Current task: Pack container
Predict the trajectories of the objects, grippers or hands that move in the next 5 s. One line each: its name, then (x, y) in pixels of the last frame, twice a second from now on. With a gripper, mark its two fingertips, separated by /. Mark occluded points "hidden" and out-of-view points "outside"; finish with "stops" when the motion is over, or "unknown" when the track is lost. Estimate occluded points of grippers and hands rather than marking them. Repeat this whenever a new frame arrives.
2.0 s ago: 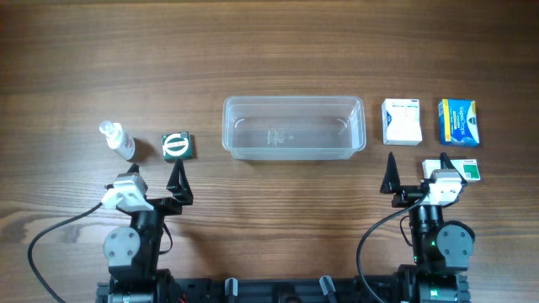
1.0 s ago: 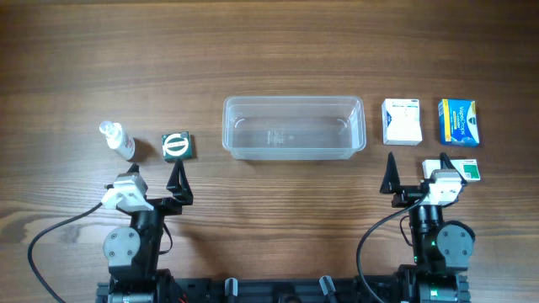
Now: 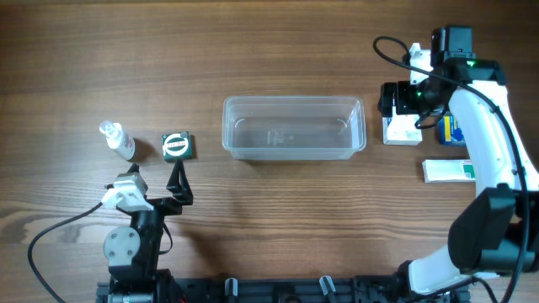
white medicine box: (402, 122) (402, 122) (402, 122) (406, 115) (387, 101) (346, 102) (339, 114) (331, 127) (328, 132) stops
blue and yellow VapoDrops box: (459, 122) (459, 122) (459, 122) (459, 122) (459, 122) hidden hidden (459, 122) hidden (459, 122) (453, 112)
robot's right gripper: (380, 106)/(421, 105) (389, 118)/(427, 121) (385, 118)/(422, 119) (390, 119)/(416, 119) (391, 78)/(417, 84) (321, 102)/(350, 106) (320, 118)/(347, 118) (317, 118)/(349, 118) (446, 66)/(497, 72) (452, 102)/(494, 103) (439, 116)/(478, 118)

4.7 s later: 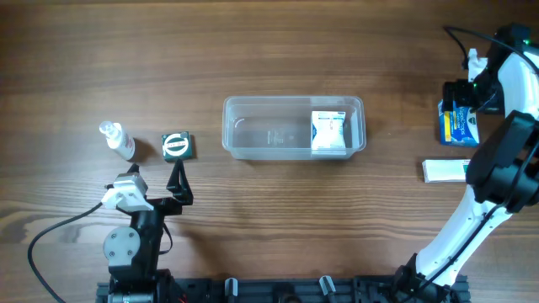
blue and yellow VapoDrops box: (459, 122) (450, 105) (441, 88) (341, 109) (340, 116) (338, 118) (335, 122) (331, 125) stops
robot's right gripper: (444, 110)/(484, 112) (434, 124)/(471, 127) (435, 104)/(465, 110) (324, 109)/(355, 109) (323, 119)/(354, 121) (323, 117)/(353, 119) (322, 121)/(354, 122) (324, 110)/(362, 111) (415, 68)/(447, 97) (458, 120)/(470, 158) (457, 145)/(465, 181)

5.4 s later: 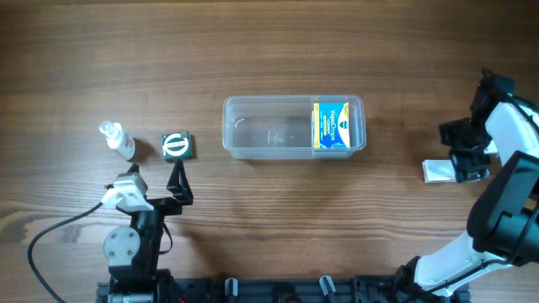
white and green Panadol box: (451, 170) (451, 168) (449, 153) (449, 153) (447, 149) (398, 132) (317, 106) (266, 143) stops
robot's left gripper: (138, 165)/(178, 160) (138, 165)/(178, 160) (138, 165)/(178, 160) (138, 165)/(178, 160) (138, 165)/(178, 160) (138, 165)/(178, 160) (138, 165)/(178, 160) (138, 165)/(178, 160) (138, 165)/(178, 160) (138, 165)/(178, 160) (127, 150)/(172, 151)
robot's right gripper: (446, 146)/(458, 180) (439, 154)/(448, 180) (447, 91)/(465, 114) (434, 145)/(451, 168) (432, 142)/(450, 163) (437, 112)/(448, 122) (300, 102)/(315, 101) (292, 121)/(310, 106) (319, 57)/(361, 50) (463, 37)/(492, 71) (459, 44)/(487, 77)

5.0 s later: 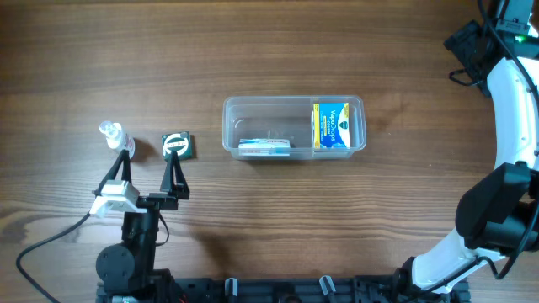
small dark green box: (177, 146) (177, 146) (177, 146) (177, 146) (177, 146) (177, 146) (177, 146) (177, 140) (182, 102) (253, 106) (284, 123)
robot's left gripper: (127, 151)/(172, 151) (144, 92)/(189, 95) (166, 138)/(202, 131) (150, 150)/(188, 138) (161, 151)/(199, 145) (165, 152)/(202, 145) (167, 150)/(192, 147) (168, 150)/(191, 147) (166, 101)/(189, 98) (254, 103)/(278, 104) (281, 124)/(304, 124)

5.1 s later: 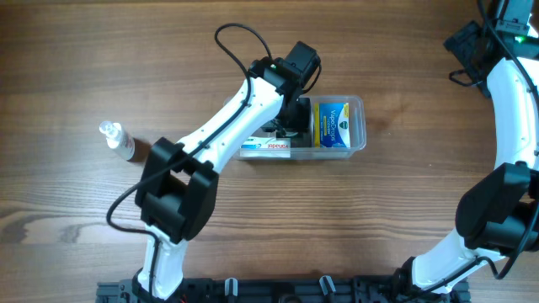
small white bottle: (119, 141) (119, 141) (119, 141) (119, 141) (119, 141) (119, 141) (119, 141) (119, 141) (118, 141) (116, 139) (140, 123)
robot's left gripper: (280, 127)/(303, 128) (285, 127)/(308, 128) (285, 125)/(315, 126) (259, 111)/(292, 107) (111, 125)/(154, 109) (81, 126)/(127, 121) (88, 131)/(129, 127) (90, 138)/(131, 134) (99, 144)/(133, 141) (110, 143)/(124, 141) (118, 123)/(128, 120)

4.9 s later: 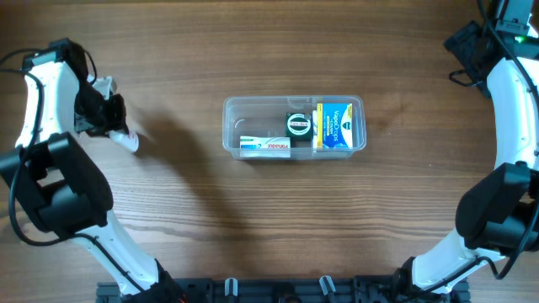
small white bottle: (119, 135) (224, 77) (260, 77) (267, 98) (270, 115) (271, 120) (269, 117) stops
robot's left gripper: (118, 136)/(128, 133) (214, 56)/(225, 59) (253, 75)/(261, 84) (261, 90)/(266, 100) (263, 110)/(267, 120) (266, 87)/(276, 107) (188, 11)/(235, 44) (162, 49)/(216, 71) (165, 55)/(218, 69) (136, 136)/(177, 127) (131, 162)/(170, 154)

